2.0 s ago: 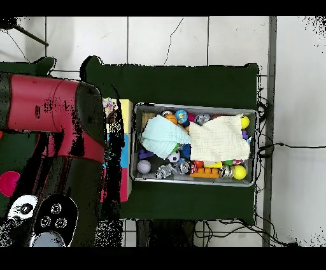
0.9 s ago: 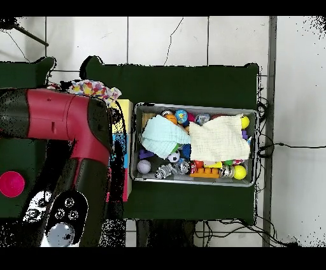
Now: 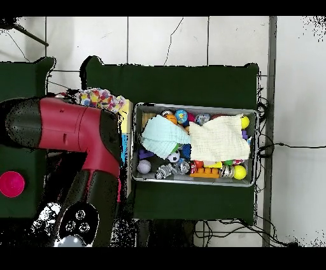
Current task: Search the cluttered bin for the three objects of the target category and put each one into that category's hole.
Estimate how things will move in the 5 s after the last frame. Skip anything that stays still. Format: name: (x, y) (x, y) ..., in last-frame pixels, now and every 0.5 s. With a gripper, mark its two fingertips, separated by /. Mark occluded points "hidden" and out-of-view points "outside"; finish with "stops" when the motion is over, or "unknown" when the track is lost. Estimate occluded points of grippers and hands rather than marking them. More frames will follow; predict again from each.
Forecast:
polka-dot cloth: (99, 106) (98, 104) (98, 104) (99, 108) (100, 110) (102, 112) (104, 113) (109, 112) (112, 110) stops
gripper: (84, 108)/(84, 108) (86, 103)/(86, 103) (81, 105)/(81, 105) (86, 117)/(86, 117) (91, 123)/(91, 123) (89, 130)/(89, 130) (94, 131)/(94, 131) (100, 129)/(100, 129) (114, 129)/(114, 129) (117, 131)/(117, 131) (116, 131)/(116, 131)

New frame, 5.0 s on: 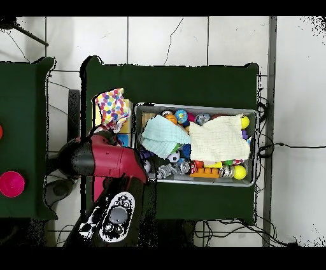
polka-dot cloth: (112, 110) (104, 114) (100, 118) (100, 120) (100, 120) (101, 117) (105, 113) (120, 109) (137, 109) (144, 111) (144, 111)
gripper: (116, 131)/(116, 131) (105, 136)/(105, 136) (95, 141)/(100, 144) (96, 140)/(104, 146) (98, 140)/(107, 146) (99, 138)/(107, 145) (108, 133)/(116, 140) (123, 129)/(131, 136) (130, 128)/(138, 135) (108, 135)/(118, 141) (93, 140)/(103, 146)

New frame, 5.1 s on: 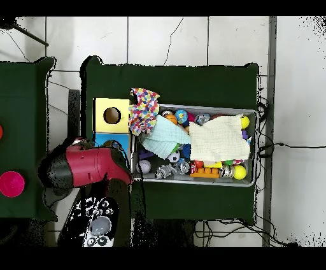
gripper: (94, 139)/(104, 144) (116, 120)/(126, 126) (124, 108)/(133, 116) (122, 88)/(132, 96) (128, 83)/(137, 91) (138, 90)/(146, 98) (140, 94)/(149, 101) (139, 92)/(148, 99) (139, 97)/(148, 103) (145, 107)/(154, 113) (147, 113)/(154, 117)

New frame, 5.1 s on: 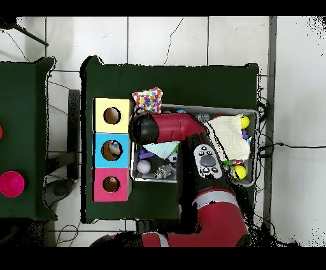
polka-dot cloth: (146, 111) (142, 115) (140, 115) (135, 122) (123, 125) (101, 122) (87, 111) (101, 102) (113, 92) (116, 96) (105, 103)
gripper: (148, 115)/(150, 117) (139, 119)/(139, 119) (137, 120)/(137, 120) (133, 125)/(133, 125) (126, 123)/(126, 123) (105, 116)/(105, 116) (93, 119)/(93, 119) (101, 107)/(101, 107) (115, 93)/(115, 93) (119, 101)/(119, 101) (104, 114)/(104, 114)

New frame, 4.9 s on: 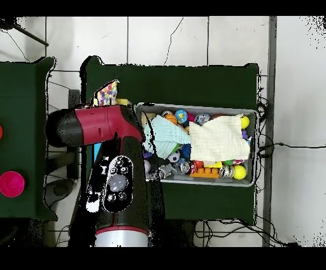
polka-dot cloth: (106, 102) (102, 104) (109, 101) (116, 101) (116, 101) (115, 101) (114, 101) (113, 101) (112, 101) (108, 110) (107, 112)
gripper: (107, 112)/(107, 112) (97, 114)/(97, 114) (111, 111)/(111, 111) (121, 110)/(121, 110) (121, 114)/(121, 114) (120, 114)/(120, 114) (120, 113)/(120, 113) (119, 113)/(119, 113) (119, 113)/(119, 113) (111, 119)/(111, 119) (110, 115)/(110, 115)

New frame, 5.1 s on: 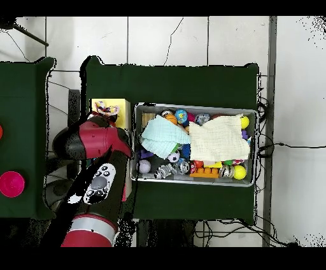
polka-dot cloth: (107, 112) (107, 112) (107, 112) (107, 112) (107, 110) (106, 109) (107, 109) (108, 110) (107, 109) (106, 109) (100, 113)
gripper: (111, 115)/(111, 115) (111, 114)/(111, 114) (111, 114)/(111, 114) (111, 115)/(111, 115) (111, 113)/(114, 116) (110, 112)/(117, 117) (110, 112)/(116, 117) (114, 119)/(114, 119) (113, 119)/(113, 119) (110, 122)/(110, 122) (106, 130)/(106, 130)

